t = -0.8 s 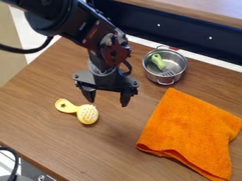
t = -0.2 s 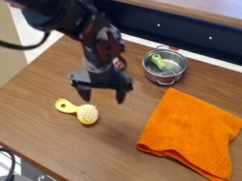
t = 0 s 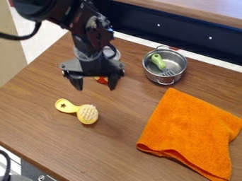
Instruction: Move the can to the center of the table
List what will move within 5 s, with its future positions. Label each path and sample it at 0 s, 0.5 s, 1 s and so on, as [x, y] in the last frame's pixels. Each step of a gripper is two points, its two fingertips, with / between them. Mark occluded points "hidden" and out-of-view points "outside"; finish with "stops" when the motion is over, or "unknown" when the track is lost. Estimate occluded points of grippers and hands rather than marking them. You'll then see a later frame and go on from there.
red sliced peaches can: [106, 65] [106, 65] [106, 65] [106, 65] [106, 65] [106, 65] [107, 71] [113, 80] [120, 90] [126, 98] [127, 99]
black robot gripper: [80, 90]/[112, 90] [74, 68]/[103, 63] [72, 49]/[96, 40] [70, 48]/[90, 37] [76, 51]/[94, 40] [83, 61]/[102, 49] [87, 68]/[107, 55] [92, 77]/[113, 65] [99, 86]/[122, 74] [104, 95]/[128, 83] [105, 91]/[128, 79]

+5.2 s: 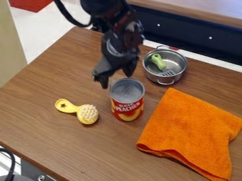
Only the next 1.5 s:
black robot gripper: [105, 88]/[129, 76] [86, 78]/[110, 66] [71, 86]/[99, 79] [60, 104]/[94, 102]

